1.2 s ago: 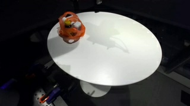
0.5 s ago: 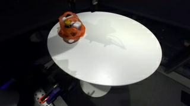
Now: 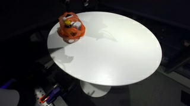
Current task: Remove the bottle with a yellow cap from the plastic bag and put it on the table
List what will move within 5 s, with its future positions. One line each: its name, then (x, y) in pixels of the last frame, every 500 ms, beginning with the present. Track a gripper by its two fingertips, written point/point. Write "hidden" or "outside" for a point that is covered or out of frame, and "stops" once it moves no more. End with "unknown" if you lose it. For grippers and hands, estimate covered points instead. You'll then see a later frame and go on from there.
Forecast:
dark bottle with yellow cap: (69, 29) (69, 29) (69, 29) (69, 29) (68, 29) (73, 26) (82, 22) (91, 17) (91, 27) (92, 38) (92, 43)
black robot gripper: (68, 11)/(86, 11) (62, 16)/(77, 16) (58, 20)/(72, 20) (59, 22)/(70, 23) (61, 24)/(70, 24) (68, 22)/(76, 23) (77, 17)/(85, 18) (86, 13)/(94, 14) (87, 22)/(95, 24) (87, 32)/(96, 35) (86, 32)/(97, 36)

